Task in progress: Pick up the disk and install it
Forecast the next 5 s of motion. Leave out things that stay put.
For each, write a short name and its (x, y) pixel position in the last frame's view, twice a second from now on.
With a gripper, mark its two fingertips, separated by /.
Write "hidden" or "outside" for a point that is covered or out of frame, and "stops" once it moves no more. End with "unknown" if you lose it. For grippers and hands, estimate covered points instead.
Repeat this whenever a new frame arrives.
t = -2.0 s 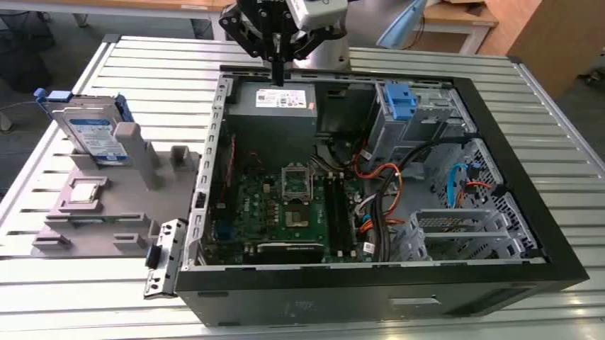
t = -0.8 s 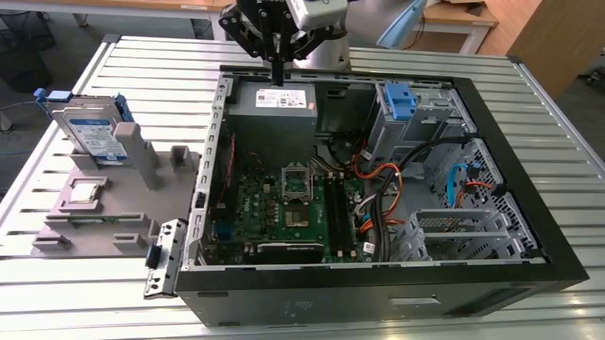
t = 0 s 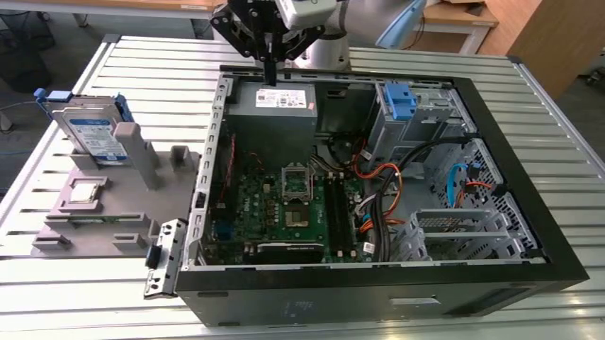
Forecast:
gripper: (271, 82)/(270, 82) (264, 82)/(263, 82) (257, 82)/(256, 82) (250, 82)/(249, 82) (242, 82)/(242, 82) (236, 82)/(235, 82) (231, 82)/(230, 82) (231, 82)/(230, 82) (229, 82)/(228, 82) (226, 82)/(225, 82) (224, 82)/(223, 82)

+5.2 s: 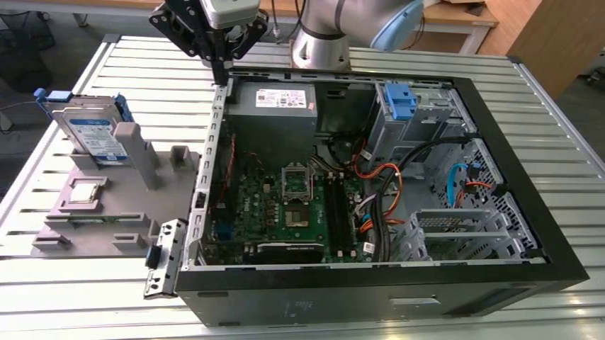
gripper: (224, 82)/(223, 82) (224, 82)/(223, 82) (222, 83)/(221, 83) (214, 84)/(213, 84) (201, 84)/(201, 84) (191, 85)/(190, 84) (189, 84)/(189, 84) (189, 85)/(189, 85) (188, 85)/(188, 85) (178, 85)/(178, 85) (167, 86)/(167, 86)

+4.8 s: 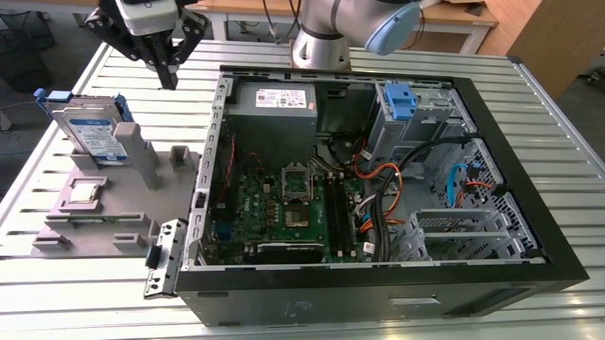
gripper: (172, 86)/(171, 86) (160, 86)/(160, 86) (148, 86)/(148, 86) (142, 86)/(141, 86) (141, 86)/(141, 86) (141, 86)/(141, 86) (141, 86)/(140, 86) (139, 86)/(139, 86) (139, 86)/(138, 86) (135, 86)/(134, 86) (127, 86)/(127, 86)

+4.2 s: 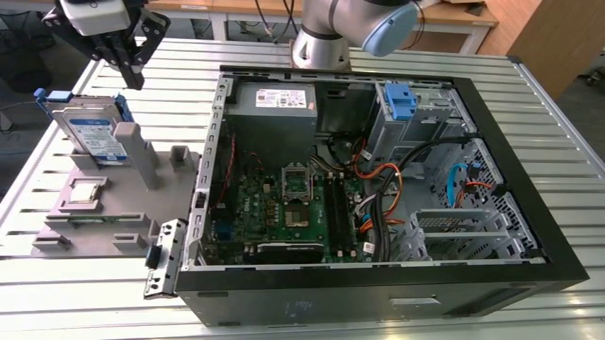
gripper: (138, 86)/(138, 86) (132, 86)/(132, 86) (123, 86)/(123, 86) (113, 86)/(112, 86) (102, 87)/(102, 87) (92, 86)/(92, 86) (84, 85)/(84, 85) (77, 84)/(77, 84) (73, 83)/(73, 83) stops

